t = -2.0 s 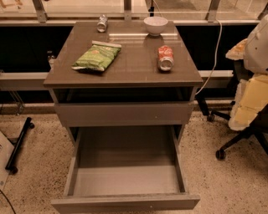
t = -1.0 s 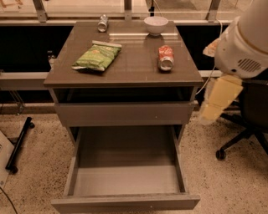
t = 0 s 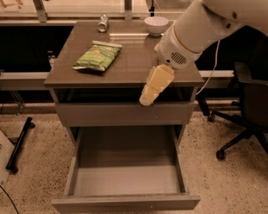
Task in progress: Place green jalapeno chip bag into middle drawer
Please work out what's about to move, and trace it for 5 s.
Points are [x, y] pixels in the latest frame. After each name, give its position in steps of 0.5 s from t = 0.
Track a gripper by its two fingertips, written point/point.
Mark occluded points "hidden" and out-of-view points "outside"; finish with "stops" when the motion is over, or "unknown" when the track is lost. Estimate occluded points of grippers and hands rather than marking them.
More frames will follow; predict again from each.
robot gripper with yellow fingers: [144, 102]/[157, 49] [140, 103]/[153, 50] [126, 98]/[142, 50] [111, 90]/[129, 48] [98, 84]/[117, 46] [90, 82]/[108, 45] [85, 78]/[103, 44] [86, 75]/[103, 43] [88, 73]/[103, 43] [91, 67]/[99, 51] [96, 60]/[100, 51]

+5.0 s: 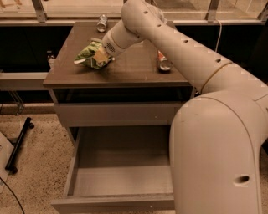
green jalapeno chip bag: [96, 54] [101, 56] [108, 60] [99, 87] [106, 104] [120, 118] [134, 131] [131, 139] [128, 150] [129, 161] [130, 169]
robot gripper with yellow fingers: [96, 60]/[100, 51] [101, 56]/[105, 50] [111, 59]/[113, 53] [104, 89]/[107, 79] [111, 107]/[114, 98] [124, 121]/[127, 113] [138, 134]/[140, 127] [135, 142]/[137, 135] [131, 153]/[134, 147] [132, 163]/[135, 157] [132, 171]/[135, 165]

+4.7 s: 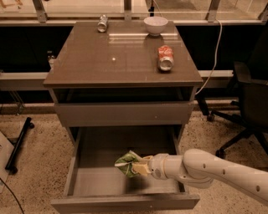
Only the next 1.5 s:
green jalapeno chip bag: [130, 164] [130, 171] [129, 174] [127, 175]
robot gripper with yellow fingers: [132, 167]/[135, 161] [132, 173]/[135, 167] [130, 177]/[135, 169] [127, 179]/[135, 168]

